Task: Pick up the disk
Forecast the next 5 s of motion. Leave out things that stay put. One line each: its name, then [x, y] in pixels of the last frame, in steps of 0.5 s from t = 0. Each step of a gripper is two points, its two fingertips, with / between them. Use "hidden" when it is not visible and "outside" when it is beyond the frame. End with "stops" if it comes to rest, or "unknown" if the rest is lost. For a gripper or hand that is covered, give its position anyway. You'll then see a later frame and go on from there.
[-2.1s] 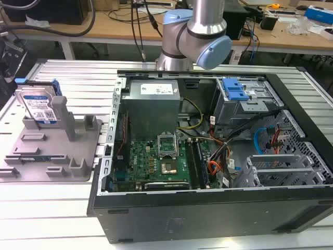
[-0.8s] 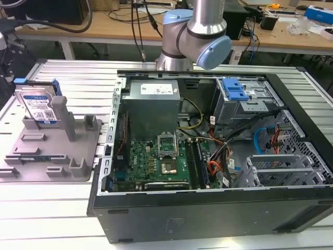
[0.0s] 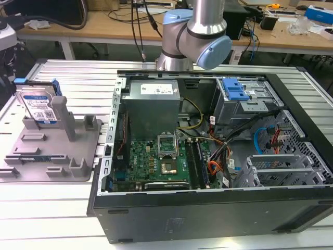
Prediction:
gripper: outside [3, 87]/outside [7, 85]/outside [6, 84]/outside [5, 84]/outside [4, 84]/outside [3, 84]/outside [2, 85]/outside stops

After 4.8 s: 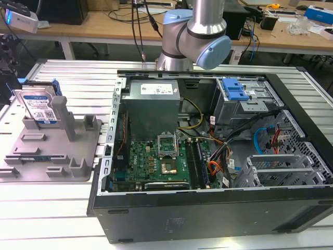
gripper: [2, 87]/outside [2, 87]/outside outside outside [5, 73]/outside [7, 68]/outside [6, 66]/outside [6, 66]/outside [8, 66]/outside [9, 69]/outside [11, 71]/[1, 82]

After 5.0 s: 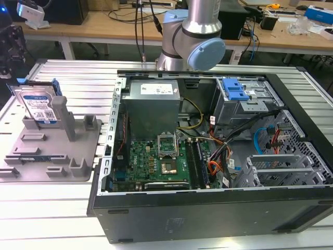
gripper: [11, 71]/[1, 82] [13, 73]/[2, 84] [12, 75]/[2, 86] [14, 76]/[5, 87] [15, 77]/[5, 88] [16, 79]/[6, 90] [17, 81]/[8, 92] [18, 82]/[9, 94] [18, 83]/[9, 95] [19, 84]/[10, 95] [18, 87]/[12, 94]

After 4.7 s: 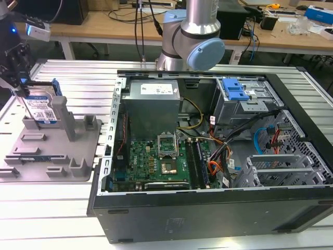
hard disk in blue caddy: [40, 103] [40, 103] [40, 103] [40, 103] [40, 103] [39, 103] [37, 98] [33, 89] [30, 80] [26, 71] [22, 61]
gripper: [18, 85]/[11, 95] [18, 87]/[12, 95] [18, 87]/[12, 95] [19, 88]/[13, 95] [19, 89]/[13, 96] [19, 88]/[13, 95] [14, 81]/[8, 88] [9, 72]/[3, 79] [2, 60]/outside outside outside

